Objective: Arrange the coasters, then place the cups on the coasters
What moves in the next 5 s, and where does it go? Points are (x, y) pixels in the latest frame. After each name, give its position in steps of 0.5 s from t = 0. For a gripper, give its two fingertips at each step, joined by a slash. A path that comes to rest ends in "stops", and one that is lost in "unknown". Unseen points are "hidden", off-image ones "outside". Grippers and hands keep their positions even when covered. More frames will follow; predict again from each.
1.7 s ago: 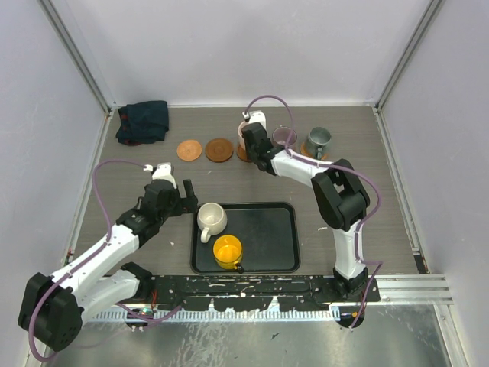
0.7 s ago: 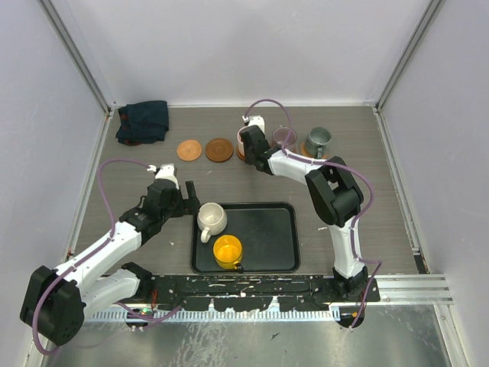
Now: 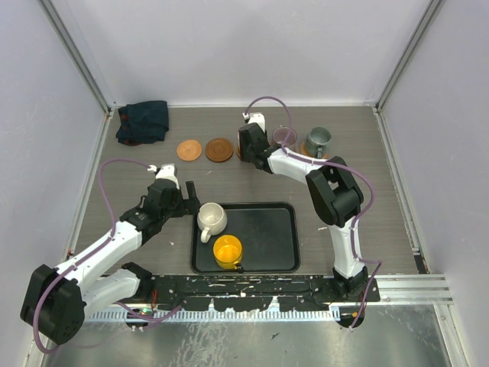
robot's left gripper: (172, 204)/(198, 201) (173, 204)/(198, 201) (176, 199)/(201, 198) (189, 211)/(212, 214) (191, 221)/(212, 224) (197, 229)/(212, 232) (199, 230)/(210, 232) (198, 231)/(209, 234) (199, 232)/(210, 235) (197, 232)/(208, 235) (199, 234)/(205, 235)
robot's right gripper: (246, 152)/(257, 151) (244, 153)/(257, 152) (244, 156)/(259, 155) (256, 165)/(272, 164) (259, 177)/(275, 176) (264, 181)/(279, 181) (264, 186)/(279, 186) (263, 188)/(278, 187) stops

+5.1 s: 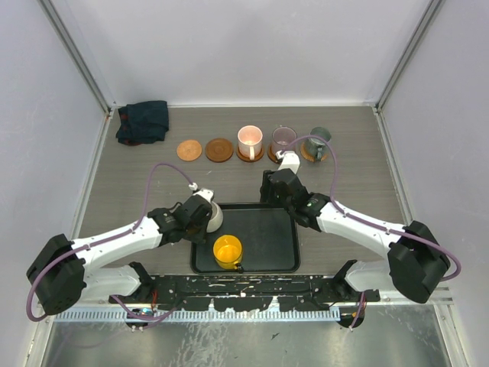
cream mug: (209, 218) (209, 217) (215, 207) (215, 175) (218, 144) (215, 140) (216, 141) stops
robot's left gripper: (200, 234)/(204, 235) (200, 233)/(204, 234) (205, 222)/(209, 224) (210, 201)/(214, 202) (212, 160)/(216, 160) (211, 153)/(215, 153) (212, 153)/(216, 154) (213, 156)/(217, 156) (212, 156)/(218, 156) (210, 155)/(222, 156) (211, 161)/(224, 162)
robot's right gripper: (261, 190)/(276, 189) (260, 191)/(275, 190) (264, 195)/(278, 194) (268, 199)/(281, 198) (278, 196)/(288, 196) (282, 196)/(292, 196) (282, 198)/(292, 198) (281, 199)/(291, 199) stops

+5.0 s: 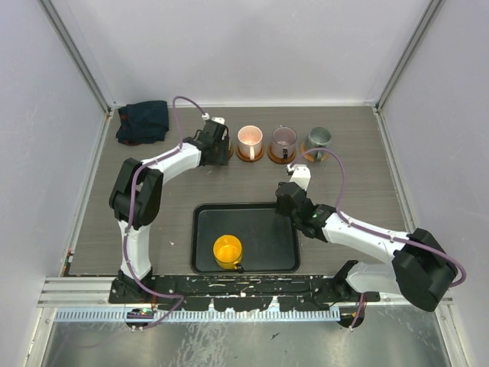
yellow mug: (228, 252) (228, 252) (228, 252) (228, 252) (228, 252) (228, 252) (228, 252) (228, 252) (227, 247) (227, 238) (226, 231)
robot's left gripper: (211, 160)/(224, 161) (212, 160)/(226, 161) (214, 163)/(228, 165) (202, 163)/(222, 165) (188, 193)/(210, 196) (177, 218)/(200, 219) (166, 225)/(190, 225) (168, 226)/(192, 226) (170, 226)/(193, 226) (170, 226)/(193, 226) (174, 223)/(197, 224)
robot's right gripper: (279, 200)/(288, 201) (279, 201)/(288, 201) (279, 202)/(289, 202) (278, 202)/(288, 203) (272, 210)/(281, 208) (239, 214)/(245, 208) (236, 240)/(242, 229) (234, 248)/(240, 236) (225, 241)/(230, 233) (230, 225)/(233, 222) (224, 212)/(234, 208)

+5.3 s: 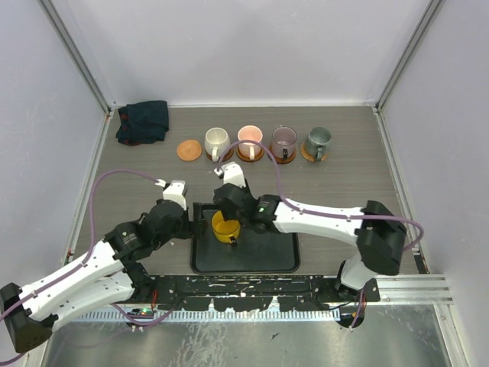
robot's left gripper: (184, 220)/(207, 223) (203, 228)/(225, 235) (212, 226)/(235, 231) (222, 230)/(246, 234) (217, 233)/(240, 237) (209, 234)/(233, 238) (207, 235)/(235, 237) (214, 238)/(243, 239) (194, 244)/(223, 241) (185, 244)/(214, 244) (191, 239)/(214, 243)
robot's right gripper: (226, 206)/(240, 200) (249, 190)/(265, 187) (259, 196)/(274, 193) (275, 210)/(289, 208) (277, 211)/(291, 209) (277, 215)/(289, 212) (274, 217)/(287, 214) (274, 220)/(286, 216) (274, 222)/(286, 219) (270, 225)/(282, 221) (268, 225)/(280, 222)

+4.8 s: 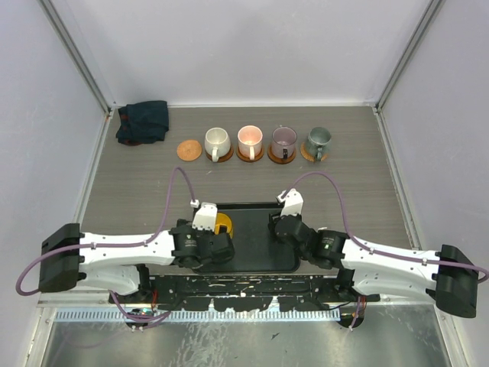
yellow mug: (219, 229) (219, 226) (220, 222) (220, 218) (220, 215) (220, 214) (220, 214) (220, 211) (209, 200) (189, 179) (171, 163)
robot's left gripper: (187, 242)/(215, 246) (195, 239)/(215, 244) (202, 234)/(219, 238) (208, 230)/(223, 233) (210, 231)/(220, 233) (208, 230)/(222, 232) (214, 231)/(217, 231) (215, 229)/(219, 229) (206, 218)/(210, 218) (184, 196)/(188, 195) (170, 176)/(174, 176)
robot's right gripper: (269, 225)/(281, 222) (265, 224)/(277, 220) (263, 223)/(275, 219) (263, 223)/(275, 219) (263, 223)/(275, 219) (262, 224)/(275, 220) (262, 224)/(274, 220) (262, 225)/(274, 221) (262, 225)/(275, 222) (264, 208)/(272, 207) (246, 182)/(246, 182)

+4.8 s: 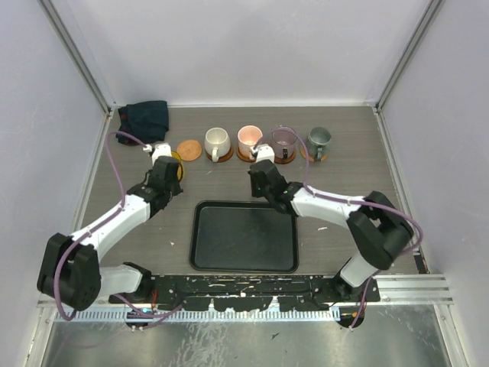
yellow mug: (170, 166) (174, 157) (177, 148) (182, 144) (186, 142) stops
robot's left gripper: (170, 184)/(174, 183) (169, 166)/(172, 165) (176, 161)/(179, 161) (179, 155)/(182, 155) (184, 156)/(187, 156) stops
robot's right gripper: (252, 184)/(254, 184) (237, 185)/(237, 185) (240, 197)/(240, 197) (236, 200)/(236, 200) stops

